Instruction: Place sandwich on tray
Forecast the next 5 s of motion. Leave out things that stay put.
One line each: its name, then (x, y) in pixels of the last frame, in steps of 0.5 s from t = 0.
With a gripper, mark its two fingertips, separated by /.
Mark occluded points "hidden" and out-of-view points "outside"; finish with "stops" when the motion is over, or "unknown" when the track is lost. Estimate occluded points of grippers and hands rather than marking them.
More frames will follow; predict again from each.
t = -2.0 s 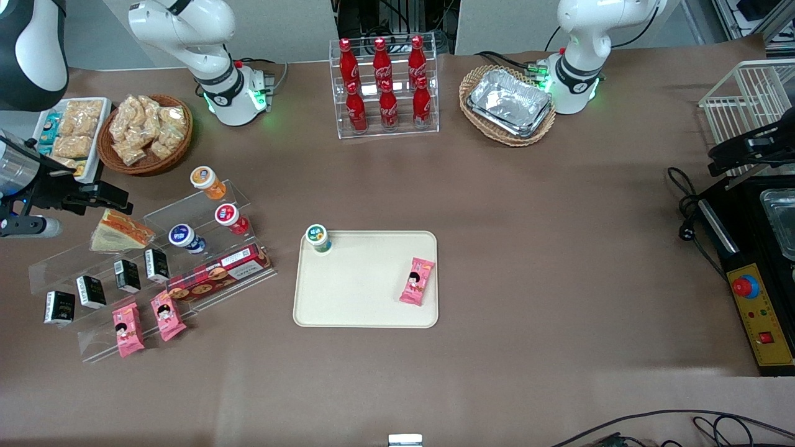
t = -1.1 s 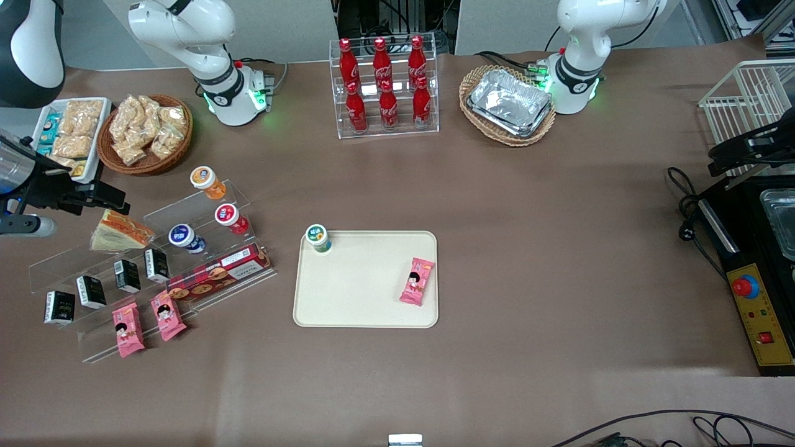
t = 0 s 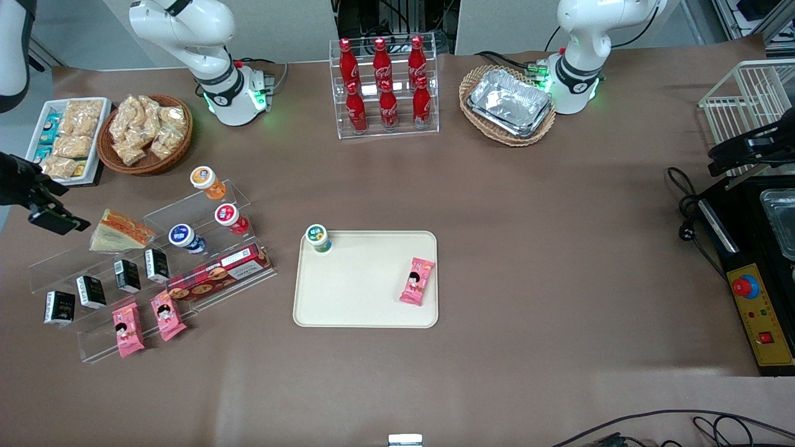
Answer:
triangular sandwich: (119, 232) (119, 232) (119, 232) (119, 232) (119, 232) (119, 232) (119, 232) (110, 232) (105, 219) (142, 219) (212, 232)
black two-finger gripper: (87, 227)/(68, 191) (85, 235)/(79, 191) (88, 238)/(90, 194) (97, 239)/(105, 199) (102, 240)/(112, 202) (107, 241)/(118, 205) (112, 238)/(118, 214) (104, 233)/(109, 218) (97, 219)/(102, 204) (133, 219)/(138, 204) (203, 234)/(208, 219)

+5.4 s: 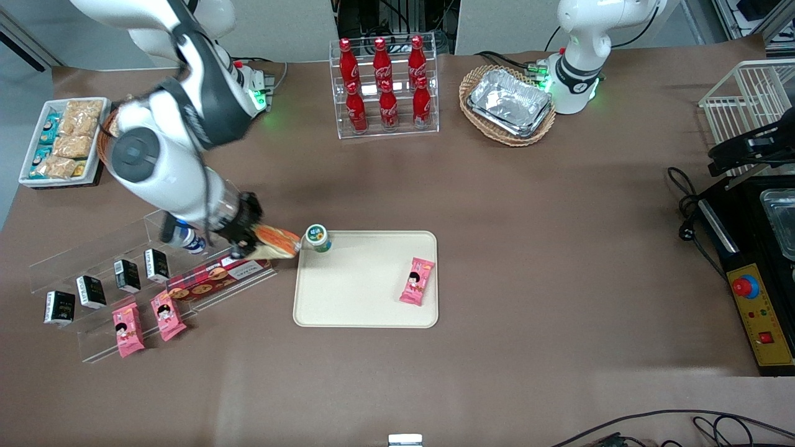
triangular sandwich: (268, 243) (316, 265) (347, 283) (358, 295) (359, 303) stops
black two-finger gripper: (258, 246)/(265, 231) (305, 269)/(313, 253) (335, 289)/(344, 272) (346, 304)/(354, 286) (349, 312)/(356, 295) (349, 316)/(358, 298) (348, 322)/(358, 293) (344, 325)/(355, 288) (306, 322)/(314, 307) (214, 288)/(217, 278) (139, 250)/(139, 239)

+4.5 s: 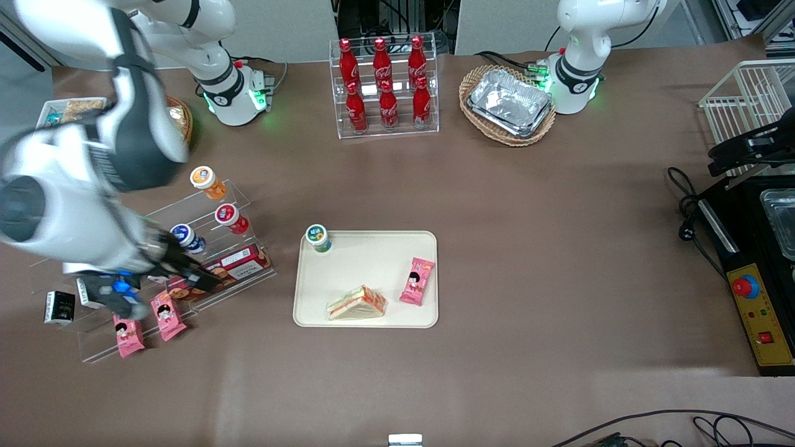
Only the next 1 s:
black two-finger gripper: (214, 288)/(217, 278) (139, 250)/(139, 239) (130, 226)/(128, 213)

